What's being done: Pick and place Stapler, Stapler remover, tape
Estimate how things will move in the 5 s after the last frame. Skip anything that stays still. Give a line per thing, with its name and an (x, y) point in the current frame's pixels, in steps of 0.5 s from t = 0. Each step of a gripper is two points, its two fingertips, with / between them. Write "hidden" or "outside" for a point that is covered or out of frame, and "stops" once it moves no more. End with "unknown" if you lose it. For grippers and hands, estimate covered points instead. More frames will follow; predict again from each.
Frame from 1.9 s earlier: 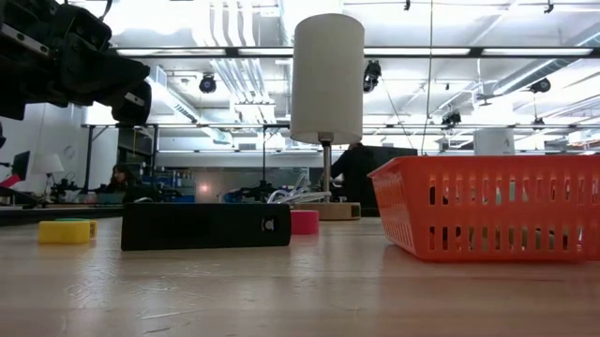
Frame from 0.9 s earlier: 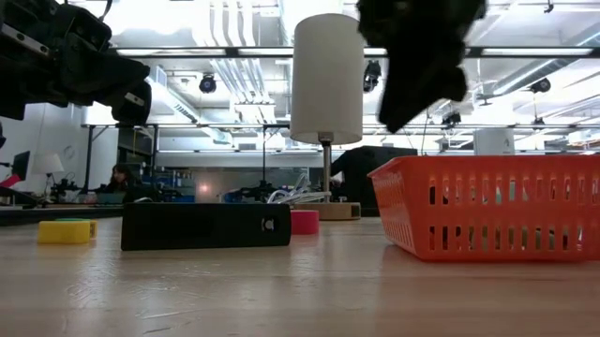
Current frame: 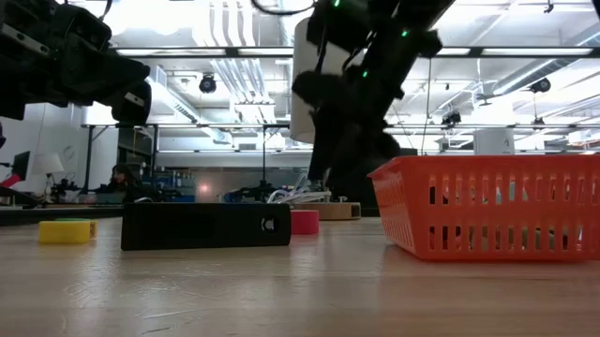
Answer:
pink tape roll: (296, 222) (298, 222) (299, 222) (312, 194) (421, 100) (500, 34) hidden hidden hidden hidden hidden
robot's right gripper: (313, 179)/(328, 186) (295, 212)/(309, 215) (297, 214)/(303, 215) (317, 201)/(319, 202) (382, 110)/(383, 112) outside outside outside outside outside outside

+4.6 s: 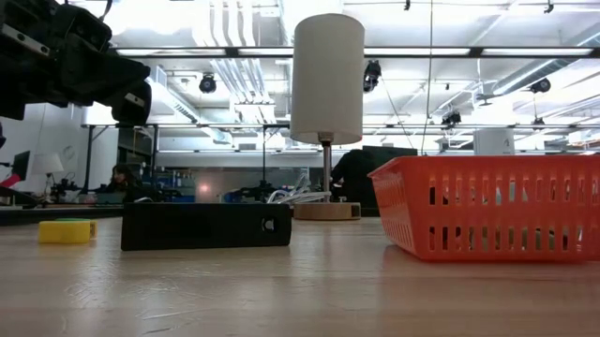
robot's right gripper: outside outside outside outside (516, 125)/(521, 126) (400, 149)/(409, 152) (378, 153)/(396, 156) (335, 140)/(354, 150) (288, 123)/(306, 138) (274, 164)/(293, 174) (267, 201)/(286, 205)

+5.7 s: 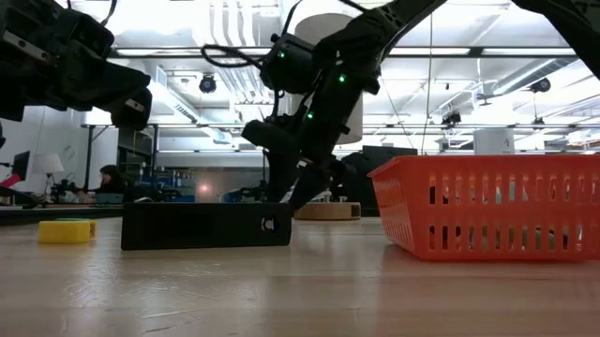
yellow tape roll: hidden hidden hidden (308, 218) (310, 220) (306, 221) (303, 221) (303, 221) (304, 221) (316, 214) (365, 165)
robot's right gripper: (270, 207)/(287, 211) (274, 209)/(285, 212) (285, 216)/(286, 216) (308, 209)/(309, 209) (349, 146)/(349, 146) (316, 183)/(320, 184) (309, 211)/(323, 210) (305, 201)/(318, 202) (305, 224)/(318, 223) (311, 223)/(314, 223) (353, 178)/(356, 179)

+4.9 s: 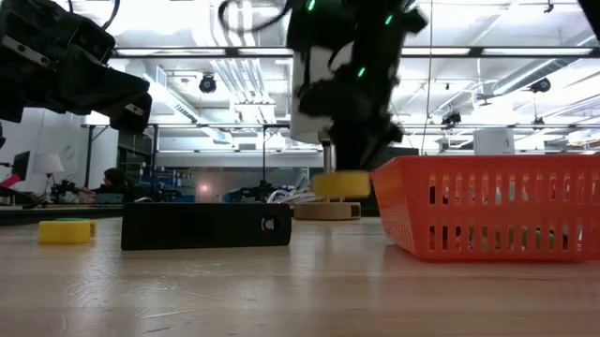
yellow tape roll: (341, 184) (435, 105) hidden hidden hidden hidden hidden hidden hidden hidden hidden
robot's right gripper: (341, 193)/(344, 193) (461, 104)/(463, 105) outside outside outside outside outside outside outside outside/(598, 56) (481, 68)/(481, 68)

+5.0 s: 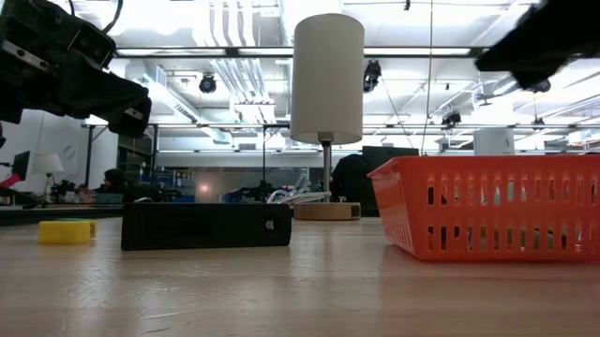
black stapler: (205, 226) (205, 226) (205, 226) (205, 226) (205, 226) (205, 226) (205, 226) (205, 226) (205, 226) (205, 226) (179, 168)
robot's left gripper: (144, 94)/(139, 91) (144, 94)/(139, 91) (144, 94)/(139, 91) (144, 94)/(139, 91) outside outside (270, 8)/(269, 1) (281, 20)/(283, 6) (268, 124)/(271, 112) (256, 173)/(256, 176) (248, 205)/(247, 212)
robot's right gripper: (481, 68)/(481, 68) (472, 41)/(472, 42) (496, 36)/(496, 37) (475, 48)/(475, 48) stops

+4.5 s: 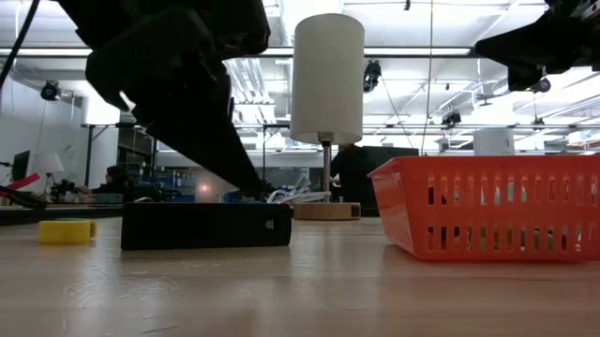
black stapler: (205, 226) (179, 168) (153, 110) (127, 52) hidden hidden hidden hidden hidden hidden hidden
robot's left gripper: (256, 173)/(256, 176) (248, 205)/(247, 212) (254, 201)/(254, 202) (172, 27)/(168, 18) outside outside outside outside outside (103, 154)/(104, 154) (106, 211)/(107, 212)

